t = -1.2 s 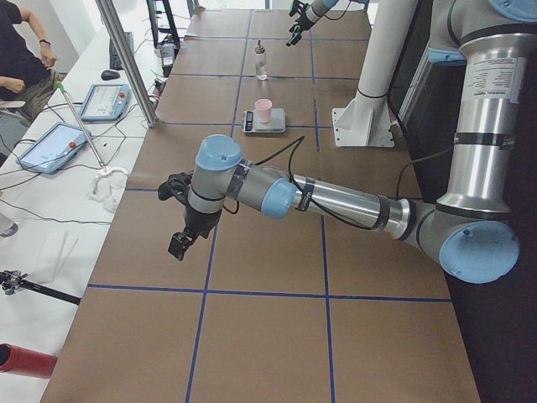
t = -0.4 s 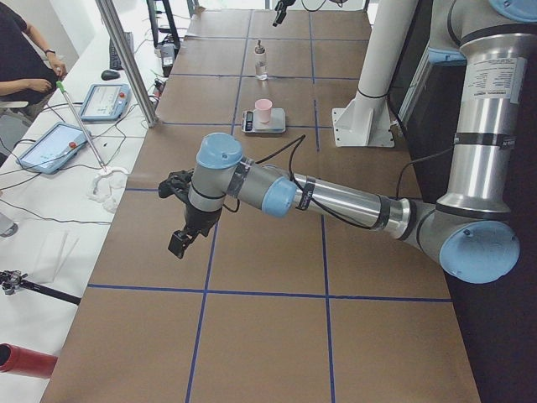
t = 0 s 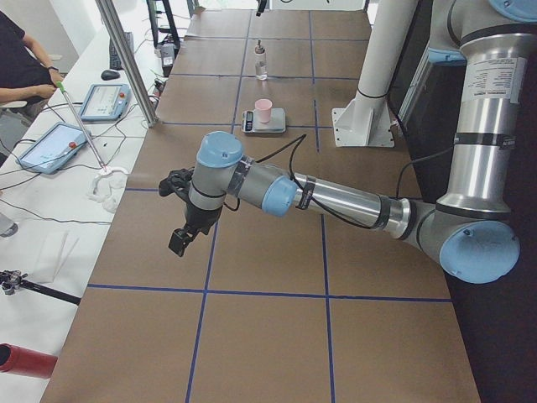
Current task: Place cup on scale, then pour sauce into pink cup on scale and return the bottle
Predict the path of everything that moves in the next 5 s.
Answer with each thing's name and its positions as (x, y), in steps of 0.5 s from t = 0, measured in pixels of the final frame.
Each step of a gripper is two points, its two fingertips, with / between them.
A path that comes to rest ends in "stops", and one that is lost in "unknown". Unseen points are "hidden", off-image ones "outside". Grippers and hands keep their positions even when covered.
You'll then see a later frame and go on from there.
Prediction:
robot's left gripper: (180, 254)/(204, 234) (187, 252)/(210, 231) (193, 259)/(215, 237) (213, 292)/(231, 266) (227, 308)/(242, 280) (232, 309)/(246, 280) (233, 311)/(246, 282) (236, 310)/(246, 279) (237, 307)/(244, 276) stops
robot's right gripper: (259, 16)/(259, 2) outside outside (264, 3)/outside (267, 6)/outside stops

